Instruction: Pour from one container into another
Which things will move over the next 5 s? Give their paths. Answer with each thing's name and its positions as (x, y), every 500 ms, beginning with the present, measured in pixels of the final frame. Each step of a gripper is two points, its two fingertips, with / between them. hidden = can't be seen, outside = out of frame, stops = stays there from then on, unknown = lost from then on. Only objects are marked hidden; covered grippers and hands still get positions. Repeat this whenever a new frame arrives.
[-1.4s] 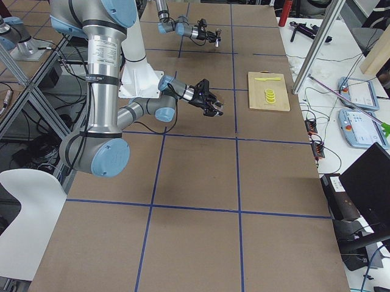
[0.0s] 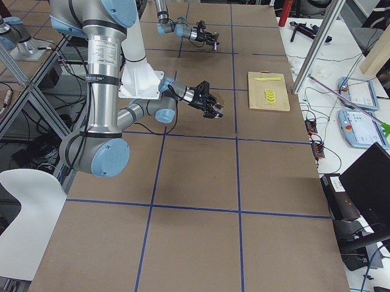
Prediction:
small clear glass cup: (218, 109) (217, 112) (216, 115) (215, 121) (212, 127) (208, 133) (206, 137) stops
robot's left gripper: (216, 40)/(218, 45) (215, 39)/(217, 46) (211, 39)/(212, 45) (206, 37)/(206, 43) (202, 35)/(202, 41) (200, 32)/(200, 37) stops
robot's right gripper: (222, 109)/(222, 116) (222, 111)/(222, 118) (222, 114)/(221, 121) (220, 119)/(220, 126) (218, 126)/(217, 133) (213, 132)/(213, 139) (212, 134)/(212, 141) (211, 131)/(211, 142) (210, 130)/(211, 142) (209, 127)/(210, 140) (203, 128)/(205, 141)

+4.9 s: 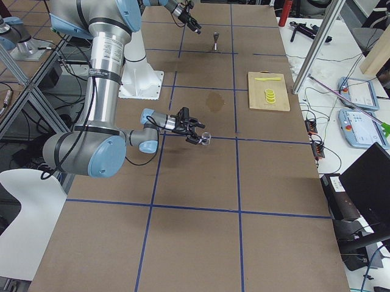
robot's left gripper: (200, 30)/(199, 35) (200, 31)/(199, 35) (204, 30)/(202, 34) (213, 24)/(210, 29) (228, 15)/(223, 21) (237, 5)/(231, 12) (236, 0)/(230, 6) (233, 0)/(229, 6) outside/(227, 5) outside outside/(222, 0)
robot's right gripper: (205, 128)/(206, 141) (194, 126)/(196, 140) (194, 123)/(195, 137) (204, 123)/(206, 137) (215, 124)/(221, 138) (220, 137)/(228, 154) (219, 150)/(227, 167) (220, 155)/(229, 172) (219, 165)/(226, 183) (217, 167)/(221, 187) (213, 180)/(215, 201)

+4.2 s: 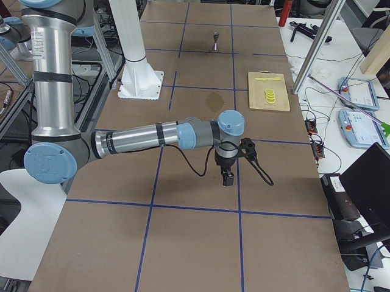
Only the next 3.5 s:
robot's right gripper: (219, 166)/(225, 184) (216, 171)/(219, 191) (212, 186)/(214, 207) (216, 186)/(215, 208) (215, 179)/(213, 201) stops

